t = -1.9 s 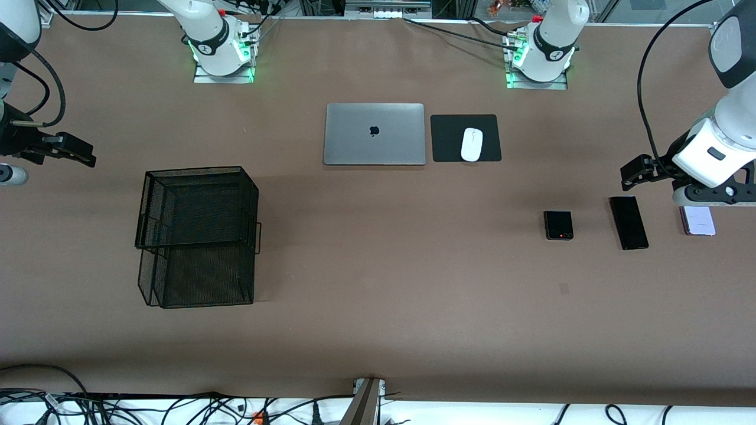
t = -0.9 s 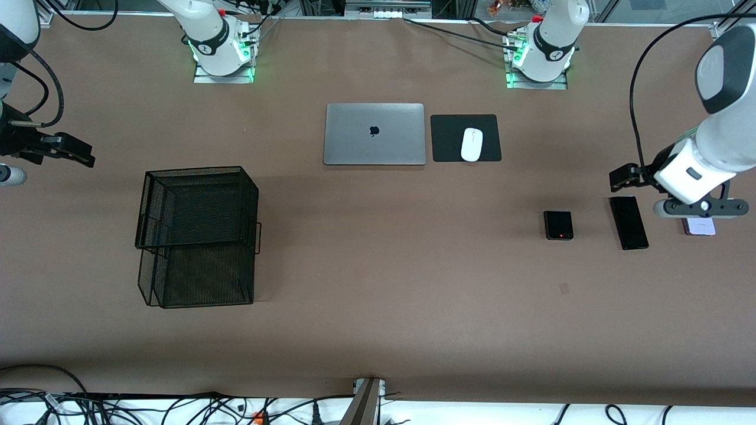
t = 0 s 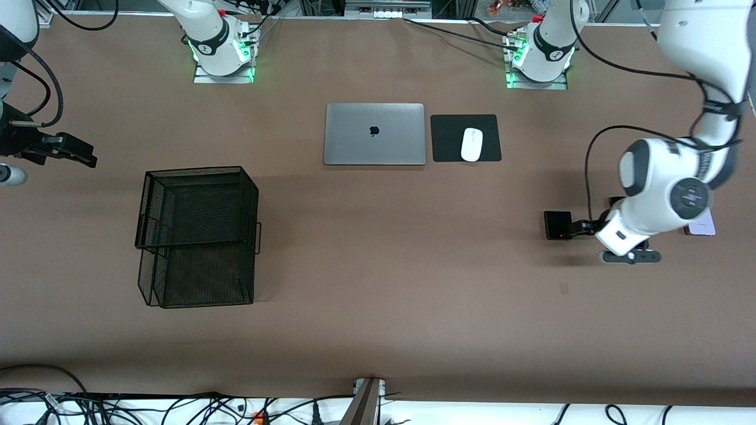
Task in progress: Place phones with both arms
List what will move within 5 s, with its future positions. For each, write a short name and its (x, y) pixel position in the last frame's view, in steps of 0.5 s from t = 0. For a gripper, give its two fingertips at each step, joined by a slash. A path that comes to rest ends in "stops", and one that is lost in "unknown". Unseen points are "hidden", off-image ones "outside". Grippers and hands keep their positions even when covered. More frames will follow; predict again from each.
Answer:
small black folded phone: (559, 226) (559, 226) (559, 226) (561, 229) (531, 231) (404, 215) (377, 217) stops
robot's left gripper: (571, 233)/(604, 233) (550, 227)/(580, 228) (541, 224)/(569, 226) (548, 231)/(574, 233) (514, 228)/(542, 233) (395, 214)/(421, 218) (363, 213)/(391, 216) (399, 221)/(432, 221) (532, 239)/(571, 240) (620, 239)/(658, 239) (626, 234)/(658, 236)
robot's right gripper: (46, 161)/(93, 164) (46, 161)/(92, 164) (46, 161)/(92, 164) (47, 161)/(93, 164) (47, 162)/(93, 164) (51, 163)/(96, 165) (51, 163)/(96, 165) (70, 170)/(115, 171) (183, 190)/(224, 193) (314, 196)/(352, 202) (359, 209)/(392, 214)

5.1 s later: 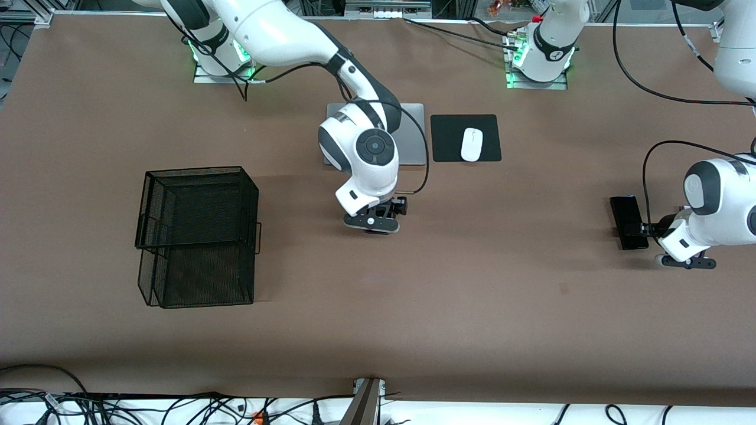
small black folded phone: (378, 220) (378, 220) (378, 220) (378, 220) (359, 212) (270, 199) (179, 198) (170, 209) (174, 212) stops
long black smartphone: (628, 223) (629, 223) (631, 223) (634, 220) (607, 214) (516, 212) (418, 210) (376, 209) stops
robot's left gripper: (626, 232)/(657, 234) (618, 225)/(646, 225) (619, 225)/(641, 224) (622, 221)/(647, 221) (598, 217)/(629, 217) (511, 213)/(540, 217) (381, 207)/(407, 208) (361, 211)/(390, 211) (445, 224)/(480, 218) (605, 234)/(643, 225) (691, 231)/(728, 229)
robot's right gripper: (360, 211)/(392, 216) (365, 216)/(395, 219) (368, 213)/(398, 216) (365, 216)/(393, 219) (357, 215)/(382, 220) (262, 195)/(295, 197) (139, 199)/(171, 195) (158, 211)/(186, 207) (135, 219)/(173, 214) (207, 204)/(248, 202) (334, 194)/(369, 189)

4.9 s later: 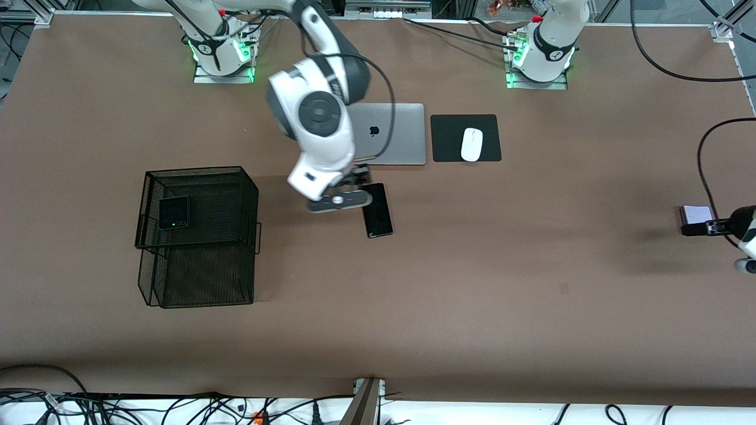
long black smartphone: (376, 210) (376, 210) (376, 210) (375, 212) (365, 221) (306, 250) (230, 266) (184, 249) (205, 216) (217, 209) (222, 209)
lavender folded phone: (698, 221) (698, 221) (698, 221) (699, 221) (701, 221) (685, 224) (634, 228) (545, 229) (439, 231) (397, 231) (389, 230)
robot's left gripper: (685, 230)/(723, 227) (695, 222)/(728, 223) (682, 219)/(712, 220) (683, 221)/(713, 223) (686, 221)/(711, 224) (687, 221)/(713, 226) (641, 224)/(671, 231) (527, 226)/(555, 233) (421, 231)/(448, 233) (379, 230)/(404, 232) (377, 235)/(407, 237)
robot's right gripper: (321, 193)/(357, 188) (353, 205)/(384, 198) (360, 210)/(389, 203) (363, 214)/(389, 207) (358, 222)/(382, 216) (288, 259)/(316, 259) (207, 279)/(238, 278) (174, 247)/(205, 246) (197, 216)/(224, 215) (208, 208)/(235, 206) (197, 212)/(230, 210)

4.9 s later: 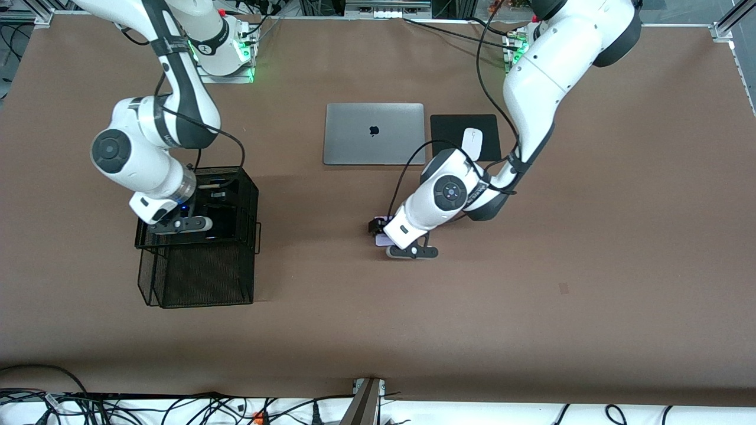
lavender folded phone: (389, 230) (389, 230) (389, 230) (389, 230) (389, 230) (388, 230) (382, 231) (334, 234) (221, 256) (176, 275) (192, 283)
robot's left gripper: (374, 232)/(403, 234) (435, 247)/(470, 247) (520, 217)/(564, 220) (616, 194)/(667, 202) (639, 175)/(689, 180) (635, 175)/(685, 181) stops
robot's right gripper: (202, 211)/(233, 209) (176, 212)/(214, 210) (256, 216)/(294, 220) (346, 221)/(378, 227) (373, 218)/(402, 226) (374, 223)/(402, 230) (370, 225)/(396, 231) (329, 221)/(361, 228) (190, 246)/(226, 246) (144, 275)/(177, 272) (178, 274)/(207, 273)

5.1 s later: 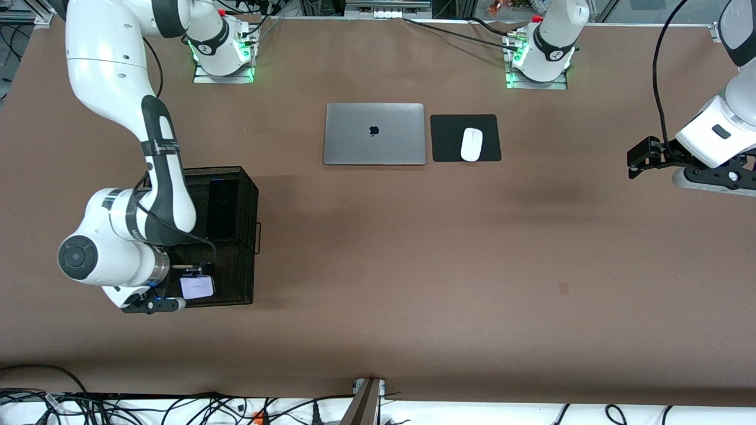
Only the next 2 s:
robot's right gripper: (181, 274)/(210, 273) (167, 273)/(201, 274) (101, 224)/(143, 225) (42, 161)/(89, 163) (46, 152)/(92, 154)

